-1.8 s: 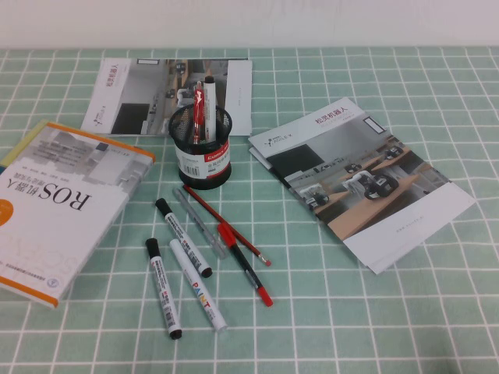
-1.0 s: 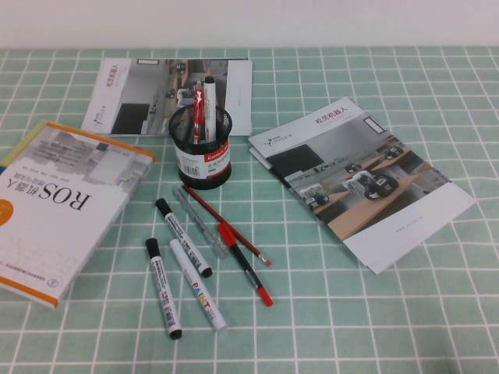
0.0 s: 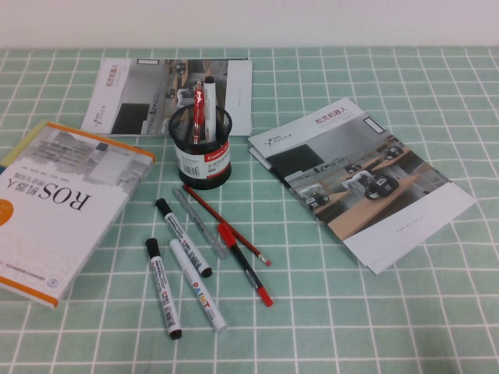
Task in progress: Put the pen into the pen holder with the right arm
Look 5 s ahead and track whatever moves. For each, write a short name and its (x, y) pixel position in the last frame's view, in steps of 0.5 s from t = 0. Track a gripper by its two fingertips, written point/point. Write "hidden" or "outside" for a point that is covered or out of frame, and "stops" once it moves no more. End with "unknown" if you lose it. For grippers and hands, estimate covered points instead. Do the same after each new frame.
black pen with red cap: (245, 263) (245, 263) (245, 263) (245, 263) (245, 263) (245, 263) (245, 263) (245, 263) (236, 198) (227, 133) (218, 69)
black robot gripper: outside outside outside (447, 279)/(445, 263) (322, 264)/(321, 251) (230, 258)/(258, 254) (234, 272)/(254, 259) (236, 269)/(251, 259) (228, 205)/(242, 196) (220, 142)/(232, 132) (212, 78)/(223, 69)

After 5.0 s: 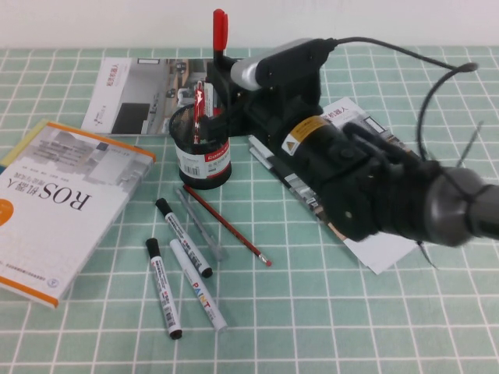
black pen with red cap: (218, 69) hidden hidden hidden hidden (197, 126) stops
black robot gripper: (212, 78)/(223, 69) (199, 103)/(209, 90) (185, 128)/(195, 112) (172, 153)/(181, 134) (226, 137)/(235, 108) (270, 125)/(278, 87) outside outside outside outside outside

